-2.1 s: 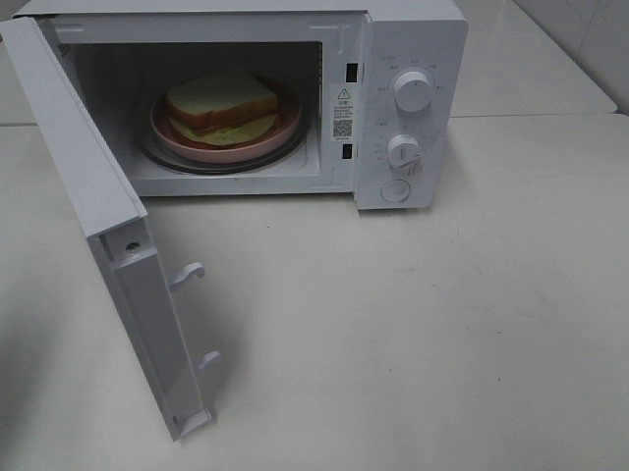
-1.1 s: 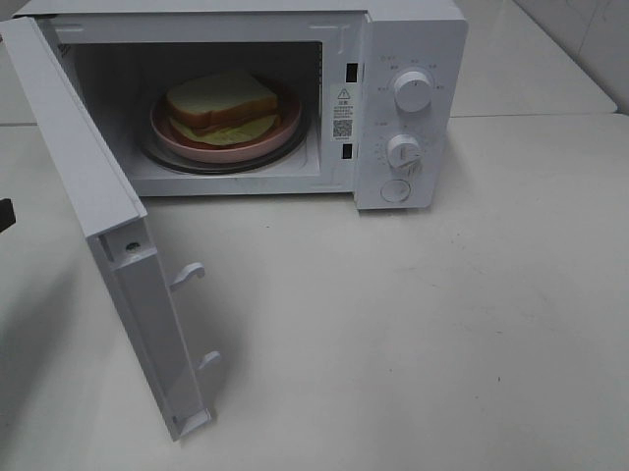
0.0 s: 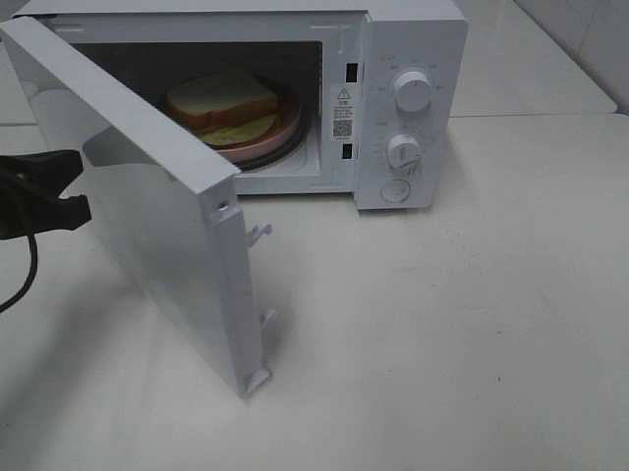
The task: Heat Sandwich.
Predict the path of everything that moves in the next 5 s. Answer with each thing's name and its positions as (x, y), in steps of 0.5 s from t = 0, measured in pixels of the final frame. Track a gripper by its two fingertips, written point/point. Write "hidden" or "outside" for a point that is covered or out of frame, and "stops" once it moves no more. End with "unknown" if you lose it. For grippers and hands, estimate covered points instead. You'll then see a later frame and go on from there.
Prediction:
white microwave door: (141, 198) (177, 173) (195, 146) (200, 131) (200, 123) (200, 118) stops
left gripper: (75, 157)/(80, 165) (123, 129)/(128, 135) (188, 127)/(193, 132) (240, 102)/(245, 107) (279, 89)/(285, 93) (305, 85)/(311, 89) (285, 128)/(292, 132) (274, 206)/(279, 212) (151, 244)/(148, 254) (64, 251)/(55, 265) outside

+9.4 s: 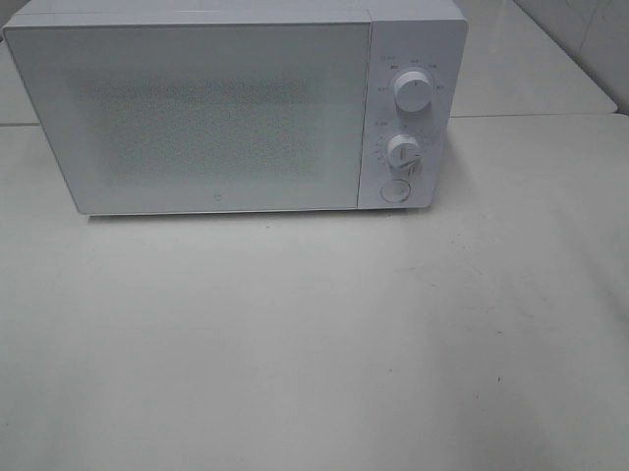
right gripper: outside outside outside (425, 126)/(432, 122) (401, 140)/(417, 141) (381, 147)/(416, 148) (374, 146)/(422, 148) (376, 145)/(422, 148) (385, 145)/(418, 149) (388, 144)/(417, 150) (393, 140)/(415, 156)

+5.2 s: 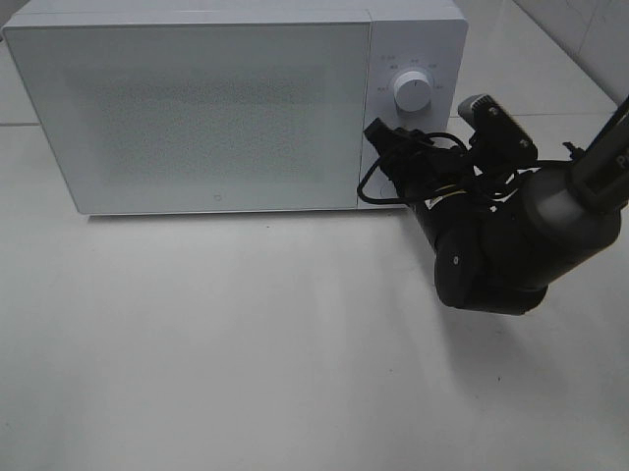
right gripper: (396, 137)/(414, 159) (404, 137)/(409, 162) (410, 138)/(404, 164) (413, 138)/(400, 163) (414, 138)/(403, 167) (421, 137)/(410, 189) (422, 146)/(412, 211) (397, 193)/(391, 230) (373, 241)/(369, 250) (370, 287)/(367, 273) (452, 330)/(440, 311)

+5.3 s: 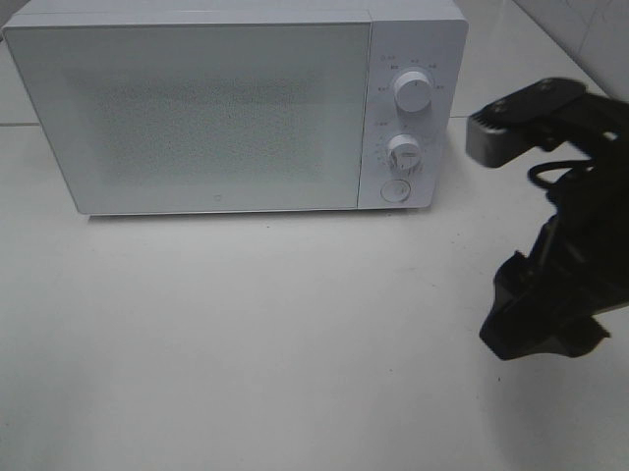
right gripper: (501, 355)/(485, 335) outside outside outside outside outside outside outside outside (608, 88)/(613, 71) (566, 97)/(571, 81)

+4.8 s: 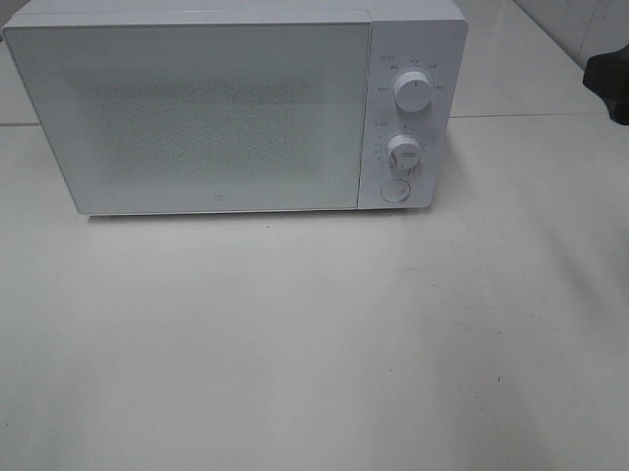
right gripper: (584, 80)/(590, 62) (538, 122)/(544, 110) (469, 166)/(476, 159) (413, 192)/(420, 188) (392, 197)/(399, 196) (398, 191)/(404, 193) (415, 197)/(418, 204) (422, 200)/(423, 209) (413, 198)/(414, 206) (404, 195)/(405, 203) (395, 191)/(396, 199)

